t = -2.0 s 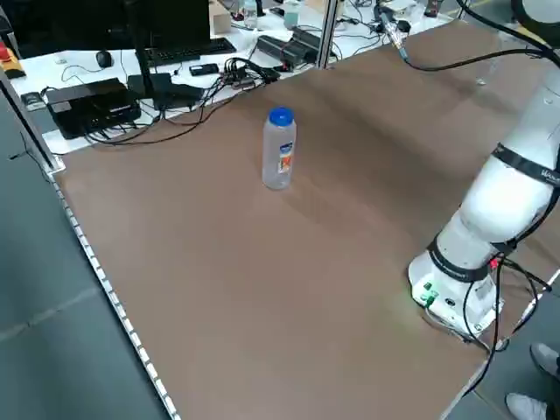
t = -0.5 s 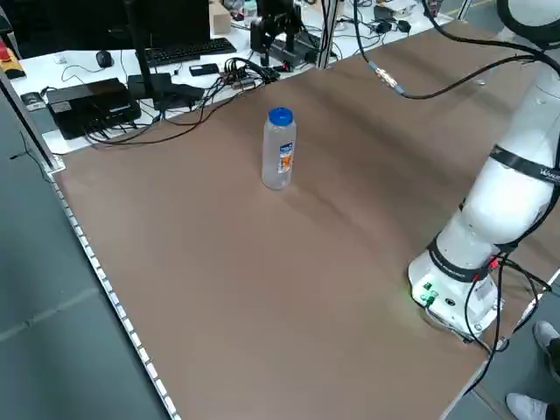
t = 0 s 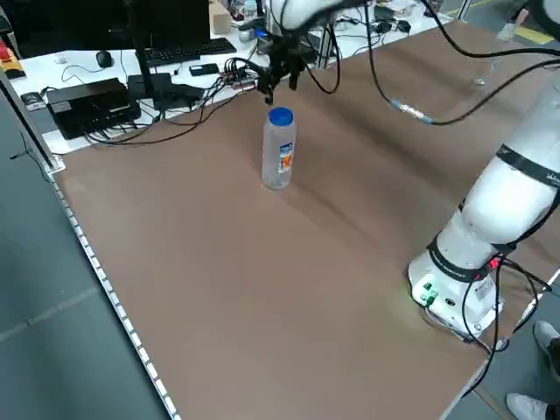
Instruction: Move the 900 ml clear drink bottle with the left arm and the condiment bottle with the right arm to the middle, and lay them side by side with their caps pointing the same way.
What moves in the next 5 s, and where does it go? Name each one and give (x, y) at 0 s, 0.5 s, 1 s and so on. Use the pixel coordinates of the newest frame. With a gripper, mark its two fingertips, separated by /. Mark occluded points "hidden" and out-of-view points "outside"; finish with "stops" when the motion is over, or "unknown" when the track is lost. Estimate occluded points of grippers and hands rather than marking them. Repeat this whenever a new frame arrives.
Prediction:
clear drink bottle with blue cap: (279, 149) (279, 149) (279, 149) (279, 149) (279, 148) (280, 145) (281, 141) (296, 131) (317, 117) (335, 105) (353, 93)
slim clear condiment bottle with white cap: (493, 58) (493, 58) (493, 58) (493, 58) (492, 57) (488, 55) (484, 52) (473, 49) (457, 56) (440, 69) (423, 81)
left gripper: (270, 103)/(293, 88) (270, 113)/(294, 98) (269, 118)/(293, 104) (267, 121)/(291, 107) (267, 123)/(290, 110) (269, 119)/(290, 106) (272, 116)/(291, 102) (291, 105)/(303, 92) (317, 91)/(319, 80) (340, 80)/(333, 70) (364, 69)/(347, 60)
right gripper: (512, 20)/(543, 26) (511, 22)/(543, 29) (510, 25)/(540, 31) (509, 28)/(536, 33) (507, 30)/(531, 33) (502, 28)/(522, 29) (497, 25)/(513, 25) (486, 21)/(498, 20) (469, 26)/(479, 26) (449, 38)/(460, 40) (430, 50)/(441, 53)

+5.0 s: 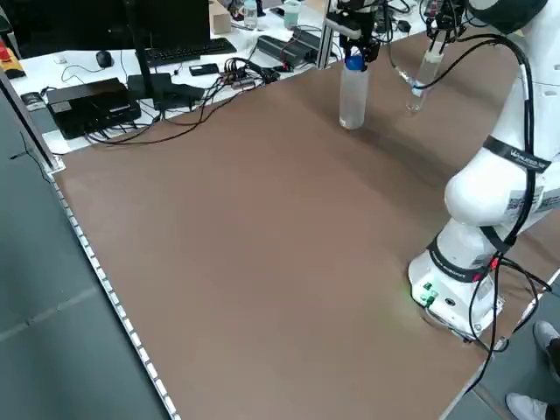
left gripper: (364, 69)/(347, 60) (365, 68)/(346, 59) (366, 67)/(345, 59) (367, 66)/(344, 58) (351, 59)/(342, 48) (345, 60)/(360, 50) (344, 55)/(366, 49) (344, 52)/(373, 50) (352, 57)/(381, 58) (352, 60)/(381, 62) (352, 64)/(381, 66)
right gripper: (430, 50)/(441, 53) (428, 50)/(443, 54) (426, 50)/(445, 55) (424, 51)/(447, 55) (424, 51)/(448, 55) (438, 37)/(462, 37) (443, 39)/(466, 39) (445, 39)/(468, 41) (434, 32)/(458, 39) (430, 42)/(454, 47) (426, 52)/(450, 55)

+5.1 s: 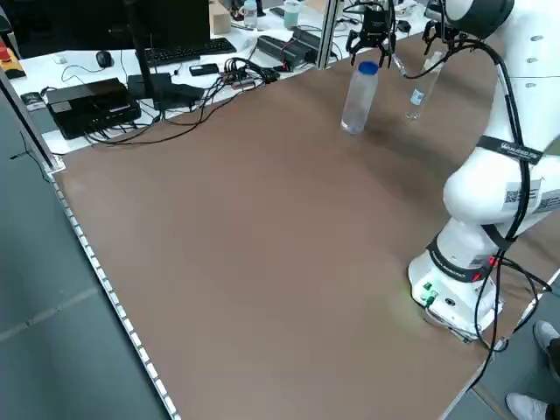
slim clear condiment bottle with white cap: (423, 86) (424, 85) (425, 83) (425, 82) (424, 79) (423, 76) (420, 76) (416, 78) stops
left gripper: (352, 65)/(381, 66) (353, 66)/(379, 67) (354, 67)/(378, 68) (356, 67)/(376, 68) (363, 65)/(377, 62) (369, 64)/(378, 56) (370, 63)/(379, 55) (370, 62)/(380, 57) (370, 55)/(382, 50) (372, 44)/(383, 36) (374, 32)/(385, 23)
right gripper: (425, 54)/(449, 57) (428, 54)/(447, 56) (430, 54)/(446, 56) (433, 53)/(444, 54) (434, 50)/(444, 48) (435, 47)/(443, 43) (432, 48)/(439, 42) (426, 52)/(434, 44) stops

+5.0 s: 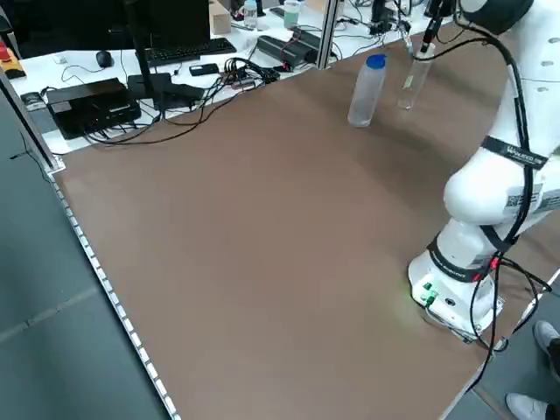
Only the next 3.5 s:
right gripper: (423, 52)/(431, 42) (426, 36)/(435, 26) (430, 20)/(439, 11) outside outside outside outside outside

